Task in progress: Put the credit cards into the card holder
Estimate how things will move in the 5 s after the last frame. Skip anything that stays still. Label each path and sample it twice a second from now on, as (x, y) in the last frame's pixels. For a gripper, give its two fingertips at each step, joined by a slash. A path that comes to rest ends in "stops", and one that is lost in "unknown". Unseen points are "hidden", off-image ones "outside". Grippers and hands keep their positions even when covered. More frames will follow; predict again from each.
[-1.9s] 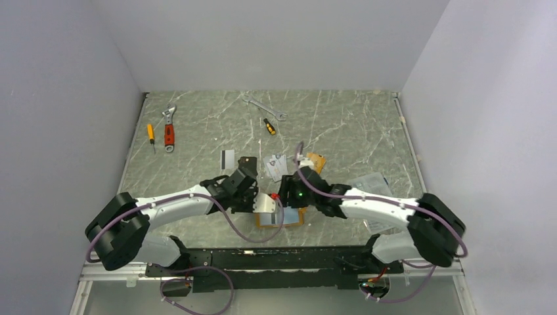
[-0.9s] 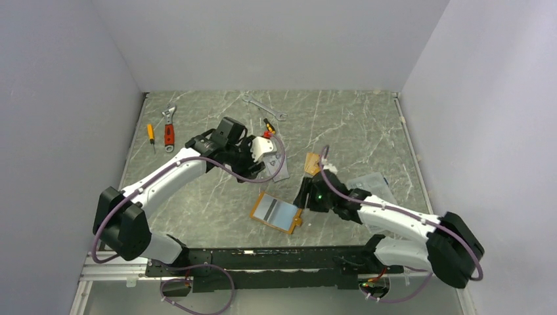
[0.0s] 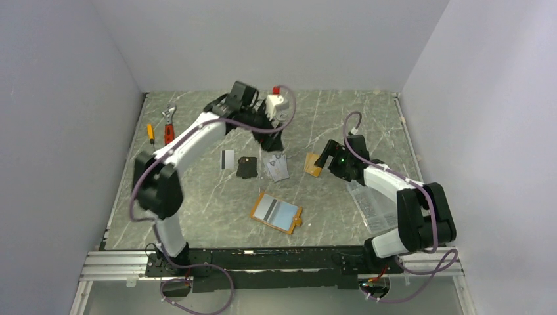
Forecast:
gold credit card: (312, 164) (312, 164) (312, 165) (309, 165) (305, 165) stops
robot's left gripper: (274, 134)/(283, 150) (291, 148)/(303, 153) (293, 145)/(308, 153) (293, 148)/(305, 160) (284, 150)/(297, 163) (286, 152)/(298, 167) (285, 150)/(296, 165) (284, 149)/(295, 165) (289, 149)/(299, 166) (292, 151)/(301, 167) (296, 154)/(304, 169)
robot's right gripper: (316, 163)/(335, 173) (314, 158)/(327, 166) (317, 159)/(324, 164) (311, 157)/(315, 162) (310, 162)/(314, 166) (307, 163)/(311, 167) (306, 166)/(309, 169) (305, 164)/(310, 168) (305, 164)/(310, 168) (309, 169)/(312, 172) (309, 167)/(310, 169)

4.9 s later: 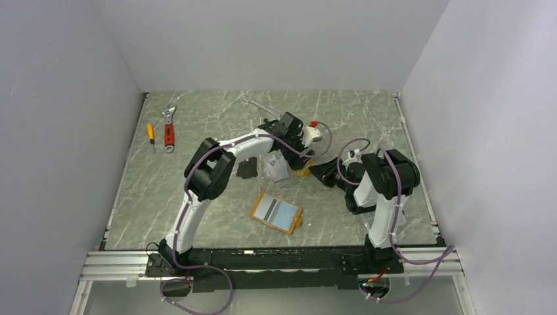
gold credit card: (304, 168) (302, 167) (302, 167) (301, 167) (299, 167) (295, 169) (294, 168) (295, 160) (291, 156) (286, 154) (282, 154)
gold credit card with dark stripe: hidden hidden hidden hidden (304, 165) (304, 164) (307, 165) (314, 167) stops
robot's left gripper: (294, 153)/(303, 169) (297, 156)/(304, 170) (298, 157)/(304, 170) (295, 157)/(301, 168) (292, 157)/(299, 166) (290, 158)/(296, 166) (287, 156)/(295, 165) (275, 141)/(284, 146) (277, 154)/(280, 153) (277, 151)/(280, 150) (281, 150)/(281, 149)
robot's right gripper: (309, 167)/(310, 169) (309, 167)/(309, 167) (308, 166)/(308, 167) (304, 162)/(304, 163) (299, 158)/(300, 160) (296, 169)/(297, 170) (296, 170)/(296, 170) (300, 156)/(300, 156) (297, 155)/(297, 155) (293, 152)/(293, 152) (287, 154)/(287, 154)

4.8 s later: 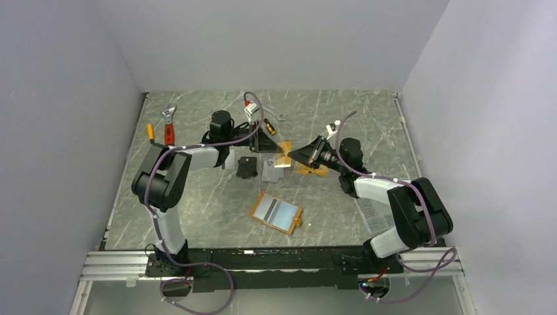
gold credit card: (283, 154) (281, 153) (283, 157) (289, 185) (295, 221) (298, 224) (298, 225) (299, 227) stops
robot's left gripper: (280, 150)/(281, 150) (281, 149)/(281, 149) (281, 149)/(281, 149) (264, 166)/(273, 167) (266, 200)/(271, 207) (261, 200)/(266, 206) stops
robot's right gripper: (289, 154)/(289, 154) (285, 152)/(286, 153) (278, 153)/(278, 153) (281, 195)/(281, 195) (295, 225)/(295, 225) (296, 225)/(296, 225) (296, 227)/(296, 227) (296, 229)/(296, 229) stops

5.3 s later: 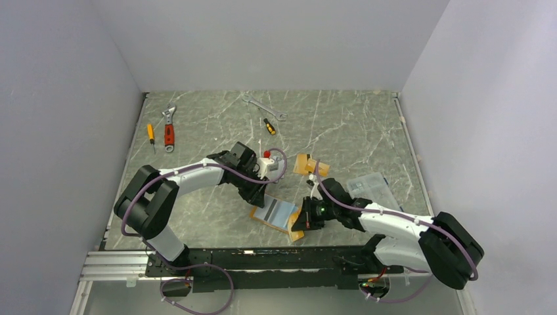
gold credit card: (296, 226) (282, 217) (285, 217) (288, 218) (290, 211) (293, 200) (291, 198) (290, 201) (289, 199) (287, 203) (286, 205)
robot's left gripper: (261, 203)/(264, 206) (253, 186)/(257, 191) (248, 191)/(249, 197) (252, 200)/(252, 204) (258, 211)/(257, 214) (252, 212)/(252, 213) (260, 219)/(259, 220) stops
robot's right gripper: (292, 228)/(292, 228) (279, 218)/(279, 218) (282, 214)/(282, 214) (285, 219)/(285, 219) (286, 210)/(286, 210) (287, 201)/(287, 201) (288, 201)/(288, 201) (285, 204)/(286, 204) (285, 202)/(285, 202) (282, 206)/(282, 206) (281, 210)/(281, 210)

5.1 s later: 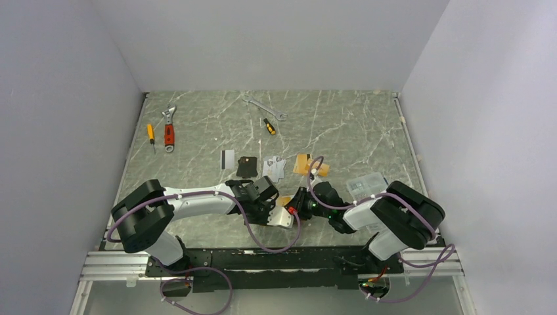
gold credit card: (286, 205) (287, 206) (284, 205) (283, 204) (284, 207) (282, 207) (281, 210) (279, 211) (277, 213) hidden hidden
robot's left gripper: (260, 221)/(260, 221) (260, 221)/(260, 221) (260, 221)/(260, 221) (260, 221)/(260, 221) (260, 221)/(260, 221) (260, 221)/(260, 221) (260, 221)/(260, 221) (260, 221)/(260, 221) (249, 207)/(249, 207) (230, 188)/(230, 188) (222, 184)/(222, 184)
robot's right gripper: (279, 211)/(281, 211) (285, 209)/(290, 211) (284, 208)/(285, 208) (281, 208)/(282, 208) (286, 212)/(286, 213) (282, 212)/(282, 212) (277, 210)/(288, 212) (275, 209)/(289, 211) (273, 211)/(291, 211) (269, 215)/(290, 212) (265, 218)/(285, 213)

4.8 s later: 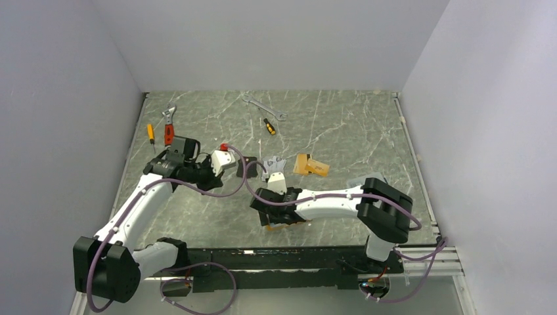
robot's right gripper: (267, 217)/(288, 212) (267, 217)/(284, 213) (267, 217)/(286, 212) (267, 216)/(286, 211) (268, 215)/(282, 211) (267, 213)/(284, 208) (268, 211)/(280, 207) (263, 202)/(282, 198) (265, 208)/(286, 203) stops

